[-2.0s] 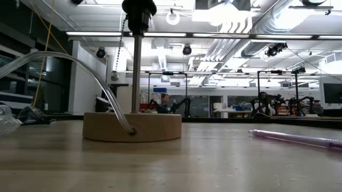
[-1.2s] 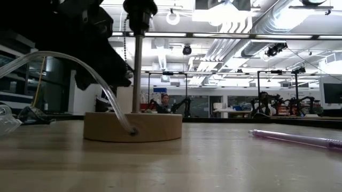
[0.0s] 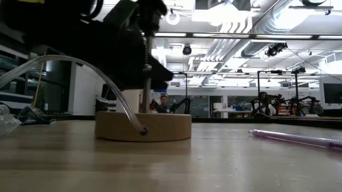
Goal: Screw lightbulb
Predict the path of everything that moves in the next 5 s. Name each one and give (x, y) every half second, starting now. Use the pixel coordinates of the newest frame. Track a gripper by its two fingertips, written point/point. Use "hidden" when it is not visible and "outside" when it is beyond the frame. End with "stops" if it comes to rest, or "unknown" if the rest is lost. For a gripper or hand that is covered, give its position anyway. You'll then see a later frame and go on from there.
lamp with round wooden base: (146, 88) (187, 77) (200, 85) stops
white lightbulb: hidden (185, 5) (201, 5) (201, 5) (201, 5) stops
bundled clear power cord: (5, 118) (170, 133) stops
robot's left gripper: (168, 85)/(171, 78) (203, 82)/(204, 81) (212, 95)/(213, 95) (212, 96)/(213, 96) (212, 97)/(212, 96) (211, 97)/(212, 96) (211, 96)/(212, 96) (211, 96)/(212, 95) stops

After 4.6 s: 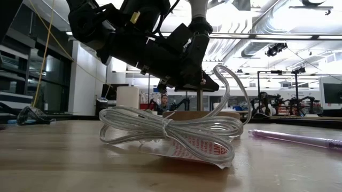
bundled clear power cord: (172, 132) (172, 132) (172, 132) (172, 132) (172, 132) (172, 132) (172, 132) (172, 132) (172, 132) (172, 132) (187, 130)
robot's left gripper: (213, 93)/(214, 93) (213, 94)/(214, 93) (213, 93)/(214, 93) (212, 94)/(213, 94) (211, 97)/(212, 97) (212, 94)/(213, 94) (209, 100)/(218, 94) (178, 87)/(183, 82) (149, 51)/(153, 49) (186, 20)/(186, 20) outside

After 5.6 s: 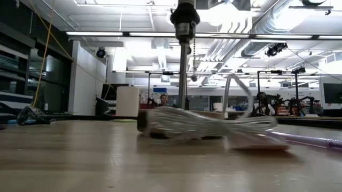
lamp with round wooden base: (182, 84) (183, 86) (183, 86) (181, 87) (179, 87) (176, 87) (169, 87) (172, 86) (175, 85) (178, 85) (180, 87)
white lightbulb: (186, 1) (183, 1) (183, 1) (182, 1) (180, 1) (177, 1) (170, 2) (172, 1) (174, 1) (175, 1) hidden
bundled clear power cord: (216, 125) (232, 126) (232, 126) (237, 124) stops
robot's left gripper: outside outside outside outside outside (123, 15)/(123, 15) (137, 17)/(137, 17) outside outside outside (154, 4)/(154, 4)
robot's right gripper: outside outside outside outside outside outside/(188, 6) outside outside outside outside/(173, 2) outside

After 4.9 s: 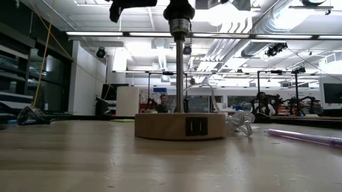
lamp with round wooden base: (180, 87) (181, 87) (181, 87) (181, 87) (181, 87) (190, 88) (215, 88) (228, 89) stops
bundled clear power cord: (239, 122) (239, 122) (239, 122) (239, 122) (239, 122) (247, 122) (271, 122) (283, 122) stops
purple pen: (304, 137) (304, 137) (304, 137) (304, 137) (304, 137) (304, 137) (310, 137) (314, 138) stops
robot's left gripper: (156, 2)/(156, 2) (142, 16)/(142, 16) (127, 46)/(127, 46) (126, 55)/(126, 55) (137, 68)/(137, 68) (162, 99)/(162, 99) (206, 113)/(206, 113) (208, 114)/(208, 114) stops

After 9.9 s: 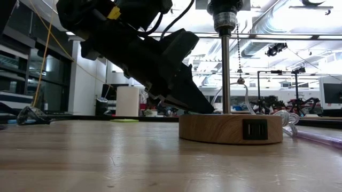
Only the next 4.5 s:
robot's left gripper: (210, 111)/(210, 111) (181, 105)/(181, 105) (166, 19)/(168, 16) outside outside outside outside outside outside outside

